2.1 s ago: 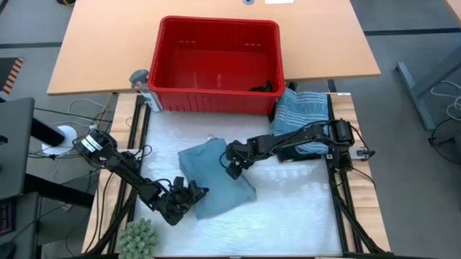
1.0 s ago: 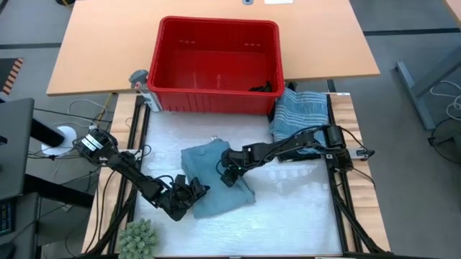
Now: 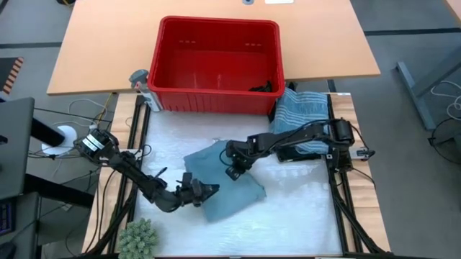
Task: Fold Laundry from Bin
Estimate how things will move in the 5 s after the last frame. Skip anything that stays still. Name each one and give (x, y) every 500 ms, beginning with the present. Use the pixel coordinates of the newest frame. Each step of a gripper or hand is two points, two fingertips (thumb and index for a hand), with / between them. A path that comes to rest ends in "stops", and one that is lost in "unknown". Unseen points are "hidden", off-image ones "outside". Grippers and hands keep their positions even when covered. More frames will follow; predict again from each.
folded light blue garment: (224, 180) (238, 162) (262, 137) (273, 119) (303, 91) (303, 94) (302, 96) (297, 107) (298, 115) (300, 119) (300, 120)
robot's left gripper: (219, 188)/(219, 185) (217, 167)/(215, 168) (207, 159)/(208, 162) (206, 161)/(208, 163) (206, 158)/(208, 160) (205, 158)/(207, 159) (205, 156)/(207, 158) (202, 153)/(205, 154) (202, 153)/(205, 155) (203, 155)/(206, 156) (206, 151)/(209, 152)
robot's right gripper: (235, 174)/(236, 172) (246, 156)/(248, 154) (259, 135)/(260, 134) (280, 110)/(281, 109) (311, 81)/(312, 81) (310, 85)/(311, 84) (311, 82)/(311, 81) (306, 102)/(308, 102) (313, 113)/(317, 113) (323, 98)/(335, 99) (310, 100)/(319, 101)

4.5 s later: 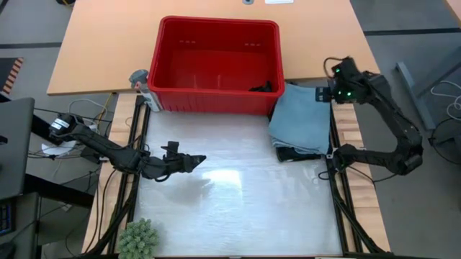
hand on the left: outside outside outside outside outside (189, 243)/(180, 224) (197, 214)/(188, 196) (197, 206)/(189, 189) outside outside (255, 242)/(249, 224)
robot's left gripper: (203, 155)/(206, 156) (206, 151)/(209, 152) (209, 147)/(211, 148) (214, 124)/(216, 128) (196, 70)/(201, 76) (210, 33)/(216, 40) (209, 34)/(217, 44) (208, 42)/(216, 49) (223, 57)/(229, 62) (241, 58)/(245, 63) (259, 74)/(264, 81)
robot's right gripper: (323, 98)/(335, 99) (310, 100)/(319, 101) (316, 114)/(321, 114) (314, 97)/(318, 98) (302, 70)/(306, 70) (281, 84)/(285, 82) (275, 100)/(279, 98) (272, 102)/(276, 101) (273, 86)/(277, 85) (276, 64)/(280, 63) (268, 66)/(271, 64)

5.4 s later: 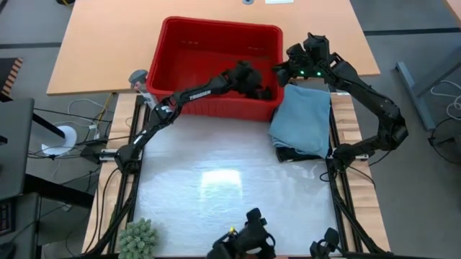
black boxer briefs: (259, 97) (259, 101) (259, 101) (259, 101) (259, 101) (259, 101) (259, 101) (258, 98) (257, 89) (249, 62) (238, 51)
hand on the left: (260, 250)/(255, 236) outside (243, 240)/(243, 222) (255, 246)/(251, 230) (263, 251)/(259, 235) (266, 253)/(259, 237) (268, 255)/(259, 239) (263, 251)/(254, 235) (249, 239)/(243, 223) (222, 237)/(216, 225) (202, 241)/(193, 232)
robot's left gripper: (263, 87)/(268, 95) (263, 95)/(265, 100) (259, 64)/(259, 64) (263, 77)/(263, 79) (270, 71)/(274, 78) (267, 88)/(269, 94) (265, 97)/(267, 104) (266, 103)/(266, 105) (262, 80)/(262, 80) (250, 41)/(250, 41) (221, 5)/(221, 5)
robot's right gripper: (271, 69)/(273, 66) (270, 69)/(273, 66) (270, 61)/(272, 58) (273, 63)/(275, 60) (273, 64)/(275, 61) (273, 63)/(276, 61) (274, 63)/(276, 60) (273, 60)/(276, 57) (273, 55)/(276, 52) (275, 53)/(278, 50) (270, 60)/(272, 57)

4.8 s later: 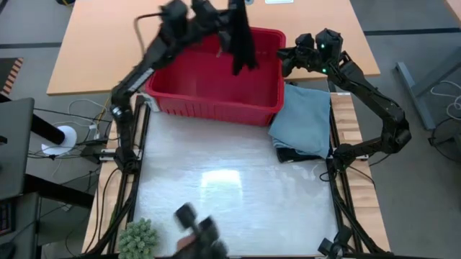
black boxer briefs: (241, 37) (233, 72) (226, 106) (230, 128) (237, 131) (236, 142) (234, 152) stops
robot's left gripper: (235, 13)/(235, 13) (199, 26)/(199, 26) (206, 84)/(206, 84) (223, 108)/(223, 108) (235, 103)/(235, 103) (230, 130)/(231, 133) (216, 162)/(215, 169) (213, 157)/(212, 164) (212, 147)/(212, 154) (209, 136)/(210, 142) (207, 135)/(207, 141)
robot's right gripper: (275, 53)/(278, 50) (261, 88)/(261, 88) (256, 123)/(256, 123) (265, 111)/(265, 111) (274, 94)/(274, 92) (281, 101)/(281, 99) (264, 144)/(263, 138) (247, 170)/(244, 165) (248, 176)/(243, 165) (243, 172)/(238, 161) (245, 174)/(240, 164)

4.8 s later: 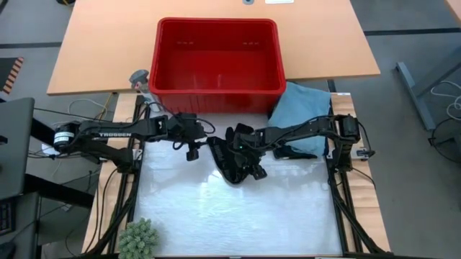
black boxer briefs: (233, 154) (233, 154) (234, 156) (231, 154) (235, 147) (246, 153) (247, 161) (247, 172) (248, 171) stops
robot's left gripper: (207, 137)/(207, 143) (207, 134)/(208, 140) (207, 134)/(207, 140) (206, 139)/(206, 146) (206, 137)/(207, 143) (212, 141)/(212, 149) (229, 136)/(230, 148) (233, 152)/(230, 162) (231, 152)/(230, 160) (233, 145)/(231, 153) (219, 146)/(217, 156)
robot's right gripper: (245, 175)/(240, 164) (241, 172)/(238, 166) (242, 172)/(242, 172) (241, 162)/(241, 162) (245, 140)/(245, 140) (252, 130)/(252, 130) (255, 147)/(254, 146) (257, 152)/(257, 152) (257, 151)/(257, 151) (257, 149)/(257, 149) (258, 147)/(258, 147)

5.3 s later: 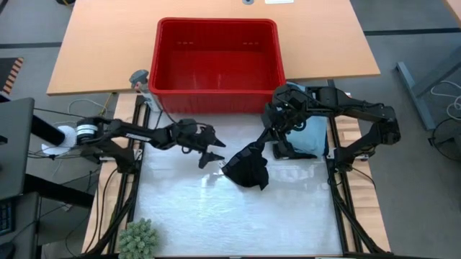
black boxer briefs: (248, 168) (248, 168) (248, 168) (237, 155) (226, 142) (222, 136) (223, 135) (226, 134) (228, 134) (228, 135) (223, 142)
robot's left gripper: (225, 146)/(224, 158) (231, 162)/(229, 172) (239, 171)/(238, 174) (218, 153)/(218, 153) (191, 130)/(191, 130) (188, 121)/(188, 121) (181, 134)/(181, 134) (182, 136)/(182, 136) (194, 138)/(194, 138) (203, 134)/(203, 134) (210, 131)/(210, 131)
robot's right gripper: (258, 143)/(258, 143) (258, 144)/(258, 144) (258, 145)/(258, 144) (259, 139)/(259, 138) (258, 123)/(258, 123) (261, 109)/(261, 109) (267, 105)/(267, 105) (269, 106)/(269, 106) (261, 112)/(261, 112) (255, 111)/(255, 111) (235, 126)/(235, 126)

